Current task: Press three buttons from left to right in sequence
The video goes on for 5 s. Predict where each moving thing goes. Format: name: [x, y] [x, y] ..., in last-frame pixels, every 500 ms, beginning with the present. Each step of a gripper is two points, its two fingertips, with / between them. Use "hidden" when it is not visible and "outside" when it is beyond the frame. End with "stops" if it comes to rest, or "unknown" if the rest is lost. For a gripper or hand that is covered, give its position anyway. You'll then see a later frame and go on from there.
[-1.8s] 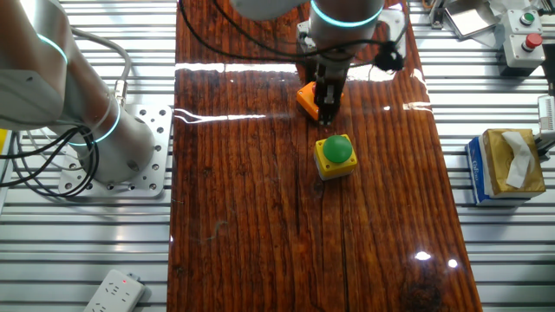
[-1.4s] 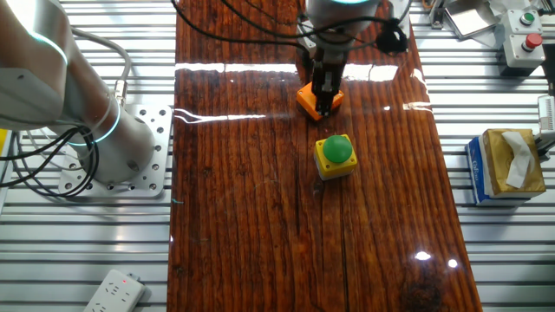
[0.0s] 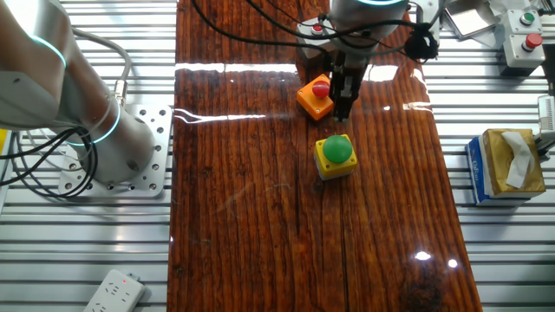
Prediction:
gripper: [341, 82]/[338, 117] [340, 82]/[339, 117] [341, 82]/[339, 116] [337, 85]/[339, 114] [335, 87]/[341, 113] [335, 88]/[343, 113] [337, 86]/[345, 111] [352, 60]/[357, 84] [353, 40]/[355, 63] [340, 37]/[339, 59] [341, 34]/[339, 57]

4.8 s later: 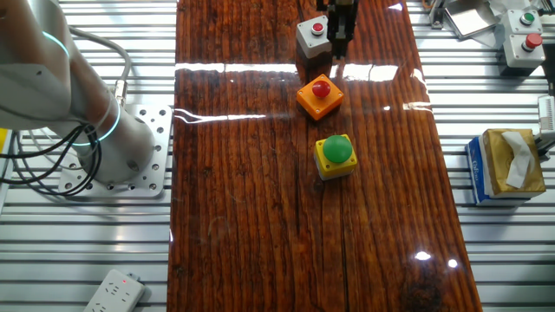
gripper: [340, 35]/[338, 58] [348, 25]/[345, 47] [347, 25]/[346, 47] [347, 25]/[347, 47] [346, 24]/[346, 47] [346, 25]/[348, 46] [346, 28]/[347, 44] [347, 29]/[347, 43] [346, 29]/[348, 44] [345, 29]/[348, 43] [331, 30]/[333, 45]

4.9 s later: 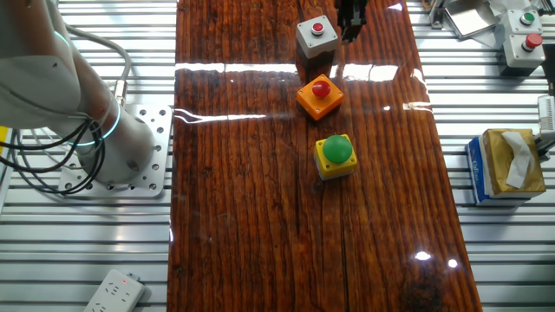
gripper: [340, 29]/[342, 44] [326, 26]/[328, 48] [324, 14]/[326, 49] [325, 20]/[329, 54] [324, 25]/[327, 53] [321, 27]/[324, 55] [319, 29]/[321, 57] stops

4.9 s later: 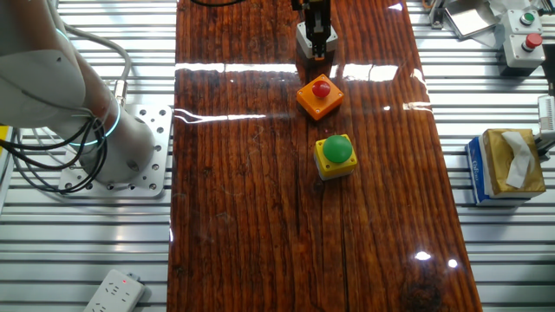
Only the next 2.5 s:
gripper: [318, 30]/[320, 58] [318, 31]/[320, 59] [318, 32]/[320, 60] [319, 33]/[320, 61] [318, 15]/[319, 43] [317, 7]/[318, 36]

